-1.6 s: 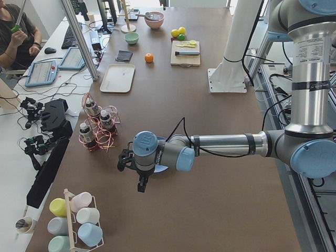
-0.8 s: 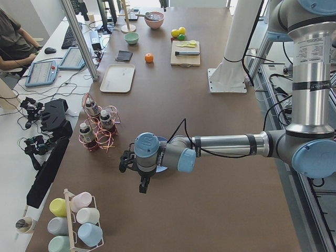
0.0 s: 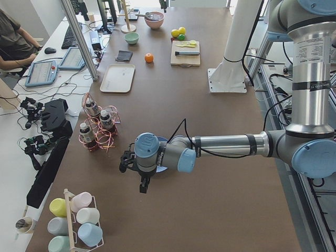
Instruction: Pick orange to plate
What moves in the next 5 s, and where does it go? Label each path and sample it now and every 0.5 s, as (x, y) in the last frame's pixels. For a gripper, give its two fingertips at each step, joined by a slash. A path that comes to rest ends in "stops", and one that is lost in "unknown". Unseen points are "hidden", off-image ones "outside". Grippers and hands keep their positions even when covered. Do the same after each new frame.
blue plate: (156, 154) (156, 154) (156, 154) (156, 154) (156, 154) (156, 154) (156, 154) (156, 154) (156, 154) (155, 149) (153, 130)
robot's left gripper: (145, 189)/(150, 171) (145, 189)/(150, 171) (144, 188)/(149, 170) (143, 187)/(148, 169) (143, 186)/(148, 168) (145, 180)/(150, 164) (148, 182)/(151, 167) (148, 181)/(151, 168) (147, 179)/(149, 168) (148, 175)/(149, 171) (147, 158)/(147, 157)
robot's right gripper: (165, 11)/(161, 8) (165, 12)/(162, 9) (165, 13)/(162, 9) (165, 13)/(161, 10) (165, 14)/(161, 11) (165, 15)/(161, 11) (165, 15)/(161, 12) (165, 15)/(161, 12) (165, 15)/(161, 12) (164, 16)/(160, 12) (158, 21)/(155, 17)

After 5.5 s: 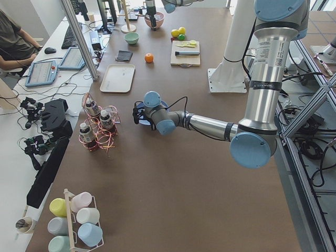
blue plate: (152, 112) (160, 99) (168, 85) (173, 78) (175, 77) stops
orange fruit: (149, 58) (149, 58) (149, 58) (149, 58) (148, 58) (148, 58) hidden hidden hidden hidden (176, 74)
robot's left gripper: (152, 127)/(152, 127) (161, 108)/(161, 107) (173, 97)/(173, 97) (180, 90)/(180, 89) (182, 87)/(182, 87) (180, 86)/(177, 77) (167, 90)/(165, 79) (155, 102)/(153, 90) (153, 103)/(152, 91) stops
robot's right gripper: (154, 29)/(152, 25) (152, 40)/(151, 36) (149, 53)/(148, 48) (149, 57)/(148, 51) (150, 59)/(149, 53) (148, 59)/(147, 54) (153, 60)/(153, 55) (169, 70)/(167, 65) (176, 75)/(174, 70) (177, 75)/(176, 70) (174, 64)/(172, 58)

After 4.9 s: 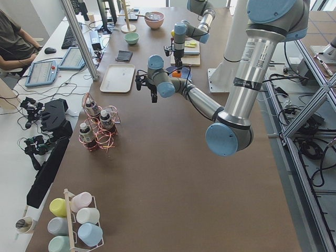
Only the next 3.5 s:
robot's left gripper: (153, 103)/(152, 91) (148, 119)/(150, 106) (152, 154)/(156, 139) (154, 185)/(161, 167) (153, 189)/(159, 171) (154, 183)/(159, 165) stops
robot's right gripper: (176, 68)/(174, 62) (163, 41)/(161, 36) (163, 18)/(160, 14) (170, 7)/(166, 3) stops

